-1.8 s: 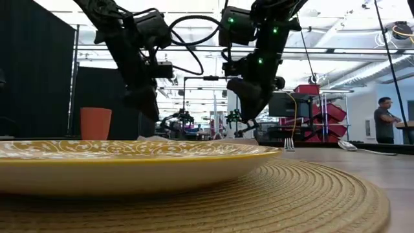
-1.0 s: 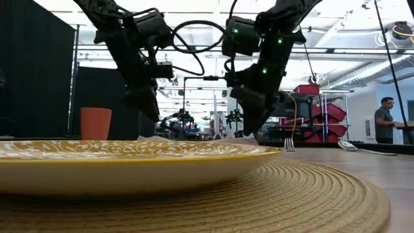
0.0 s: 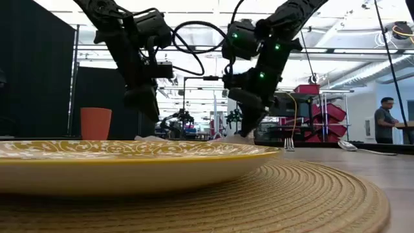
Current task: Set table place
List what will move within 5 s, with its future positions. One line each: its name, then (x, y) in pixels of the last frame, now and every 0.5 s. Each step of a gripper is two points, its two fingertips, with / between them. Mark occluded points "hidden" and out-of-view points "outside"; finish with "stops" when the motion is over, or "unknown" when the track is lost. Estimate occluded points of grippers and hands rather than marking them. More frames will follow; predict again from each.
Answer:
left gripper: (157, 122)/(155, 120) (157, 122)/(155, 120) (159, 129)/(155, 128) (162, 137)/(156, 135) (162, 141)/(155, 139) (161, 141)/(153, 139) (158, 140)/(150, 139) (154, 139)/(148, 137) (130, 114)/(151, 110) (108, 95)/(158, 88) (108, 104)/(158, 99)
right gripper: (243, 137)/(245, 135) (243, 135)/(245, 133) (246, 112)/(245, 108) (250, 88)/(246, 83) (253, 72)/(247, 66) (258, 66)/(251, 60) (261, 64)/(255, 58) (264, 66)/(257, 61) (277, 70)/(273, 67) (292, 74)/(290, 72) (296, 76)/(294, 74)

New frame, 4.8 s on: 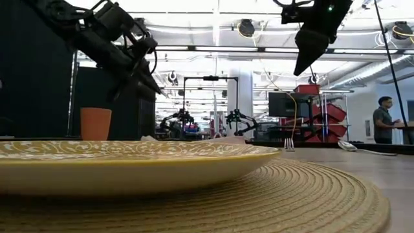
pale cloth napkin: (195, 140) (195, 140) (195, 140) (195, 140) (195, 140) (195, 140) (195, 140) (194, 140) (187, 137) (172, 136) (172, 137)
left gripper: (111, 100)/(161, 93) (104, 109)/(153, 108) (97, 118)/(145, 123) (94, 125)/(144, 133) (94, 127)/(148, 135) (100, 129)/(157, 137) (101, 131)/(158, 138) (104, 132)/(160, 137) (102, 122)/(155, 126) (84, 114)/(139, 124) (84, 115)/(139, 126)
right gripper: (296, 76)/(294, 74) (295, 76)/(294, 74) (295, 76)/(293, 73) (293, 76)/(291, 73) (292, 75)/(290, 73) (292, 75)/(290, 73) (292, 75)/(290, 73) (291, 74)/(289, 72) (291, 74)/(289, 72) (286, 78)/(284, 76) (263, 98)/(261, 96)

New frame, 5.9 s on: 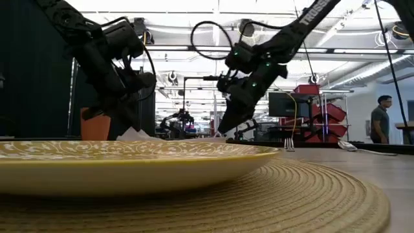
left gripper: (84, 117)/(138, 131) (84, 117)/(138, 131) (86, 117)/(140, 130) (89, 116)/(142, 129) (89, 116)/(142, 128) (88, 115)/(142, 128) (87, 115)/(142, 128) (86, 114)/(140, 129) (85, 113)/(138, 130) (84, 112)/(135, 131) (110, 121)/(142, 132)
right gripper: (222, 134)/(218, 130) (220, 141)/(218, 138) (220, 138)/(218, 136) (216, 129)/(214, 127) (210, 122)/(208, 120) (208, 133)/(206, 130) (208, 135)/(206, 132) (208, 135)/(206, 133) (208, 135)/(206, 133) (208, 135)/(206, 133) (224, 114)/(221, 111)

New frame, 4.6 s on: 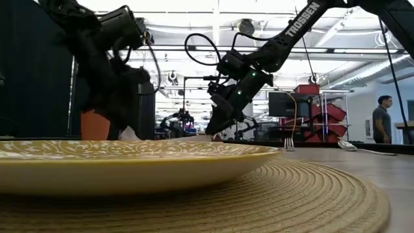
pale cloth napkin: (168, 138) (166, 139) (164, 139) (164, 139) (164, 139) (164, 139) (164, 139) (164, 140) (164, 140) (162, 139) (158, 138)
left gripper: (84, 111)/(135, 131) (116, 123)/(144, 132) (149, 135)/(153, 133) (177, 123)/(174, 121) (196, 127)/(191, 126) (201, 133)/(197, 131) (197, 138)/(194, 136) (193, 141)/(191, 140) (192, 142)/(190, 140) (188, 139)/(186, 138) (181, 135)/(179, 134)
right gripper: (208, 135)/(206, 133) (228, 109)/(224, 106) (247, 82)/(243, 79) (284, 66)/(278, 60) (322, 88)/(314, 81) (327, 80)/(322, 72) (325, 77)/(320, 68) (324, 76)/(319, 66) stops

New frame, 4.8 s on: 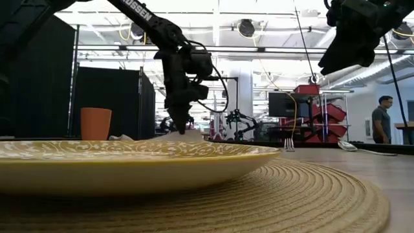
left gripper: (183, 135)/(181, 134) (178, 136)/(177, 135) (177, 137)/(175, 135) (182, 137)/(180, 135) (184, 137)/(182, 136) (174, 140)/(172, 138) (168, 122)/(165, 120) (140, 105)/(135, 101) (128, 119)/(123, 115) stops
right gripper: (322, 74)/(318, 65) (322, 74)/(318, 65) (322, 74)/(318, 65) (322, 74)/(318, 65) (321, 73)/(317, 64) (320, 72)/(316, 63) (312, 70)/(307, 61) (280, 78)/(277, 70) (227, 104)/(224, 97) (202, 121)/(199, 117) (192, 128)/(190, 126)

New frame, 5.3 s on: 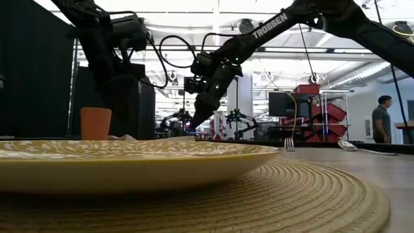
left gripper: (129, 120)/(124, 117) (130, 120)/(125, 117) (131, 120)/(127, 117) (131, 120)/(127, 117) (133, 126)/(127, 122) (135, 132)/(128, 127) (134, 137)/(128, 131) (124, 138)/(124, 134) (113, 140)/(120, 137) (112, 140)/(119, 138) (118, 140)/(122, 138)
right gripper: (192, 129)/(190, 127) (191, 138)/(190, 137) (191, 140)/(190, 138) (191, 141)/(190, 139) (191, 140)/(190, 138) stops

